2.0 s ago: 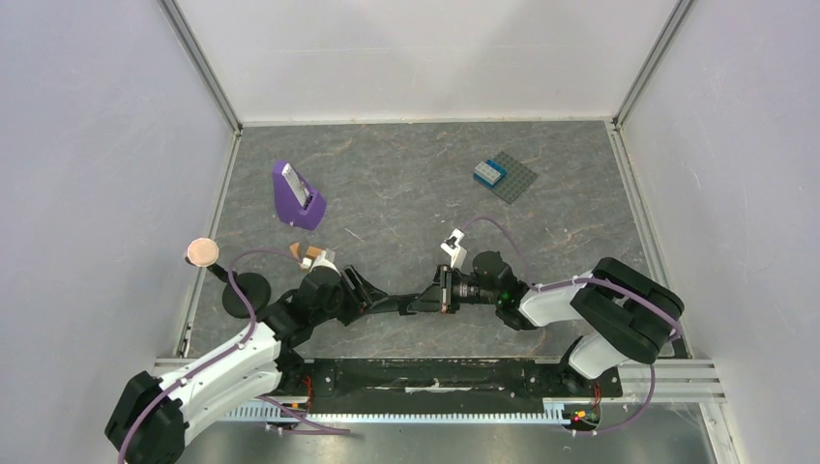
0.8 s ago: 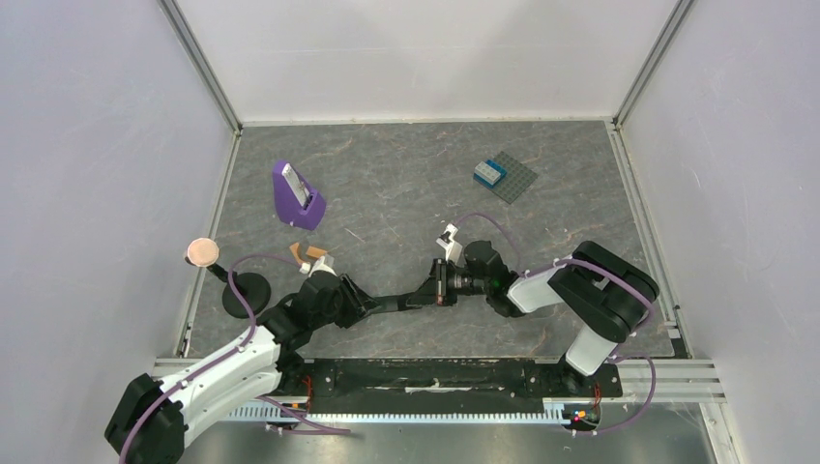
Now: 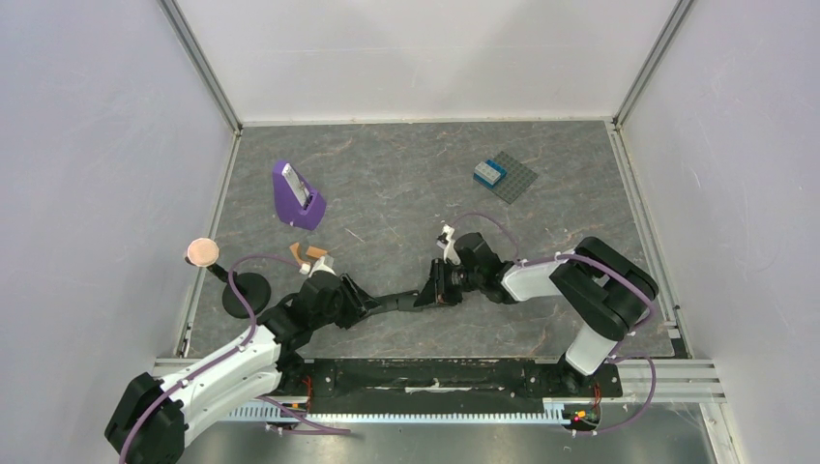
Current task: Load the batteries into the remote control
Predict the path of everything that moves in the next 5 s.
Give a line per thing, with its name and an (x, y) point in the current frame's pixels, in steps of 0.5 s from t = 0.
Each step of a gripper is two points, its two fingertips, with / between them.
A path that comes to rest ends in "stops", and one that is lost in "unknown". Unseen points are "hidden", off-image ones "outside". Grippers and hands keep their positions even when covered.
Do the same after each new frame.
robot's left gripper: (371, 310)/(380, 303) (371, 310)/(380, 303) (372, 310)/(380, 304) (372, 310)/(380, 303) (372, 310)/(380, 303) (363, 307)/(376, 298) (344, 312)/(363, 302) (358, 309)/(367, 304) (356, 300)/(375, 292) (340, 278)/(361, 270) (320, 259)/(341, 250)
robot's right gripper: (416, 303)/(419, 304) (412, 291)/(415, 291) (414, 294)/(419, 294) (417, 293)/(426, 293) (413, 298)/(419, 297) (410, 298)/(417, 297) (407, 298)/(415, 296) (408, 295)/(417, 293) (410, 296)/(433, 289) (409, 298)/(427, 274) (396, 302)/(400, 274)

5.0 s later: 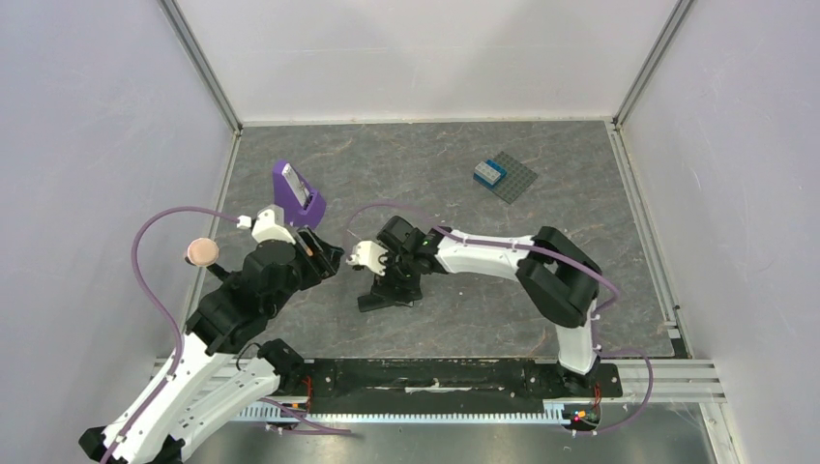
black remote control: (387, 299) (388, 294) (398, 292) (394, 254) (387, 249) (387, 251) (383, 259) (376, 279) stops
robot's left gripper: (320, 259)/(341, 249) (318, 258)/(339, 248) (320, 272)/(341, 262) (347, 253)/(365, 249) (369, 234)/(386, 236) (386, 228)/(392, 230) (372, 239)/(382, 237) (365, 262)/(378, 259) (368, 266)/(386, 262) (358, 253)/(384, 245) (333, 268)/(355, 268)
robot's right gripper: (396, 303)/(400, 275) (395, 298)/(396, 286) (404, 298)/(408, 286) (396, 259)/(401, 252) (391, 258)/(392, 254) (395, 259)/(393, 258) (399, 246)/(412, 243) (445, 260)/(473, 258) (455, 264)/(484, 261) (477, 255)/(511, 253) (560, 216)/(601, 228)

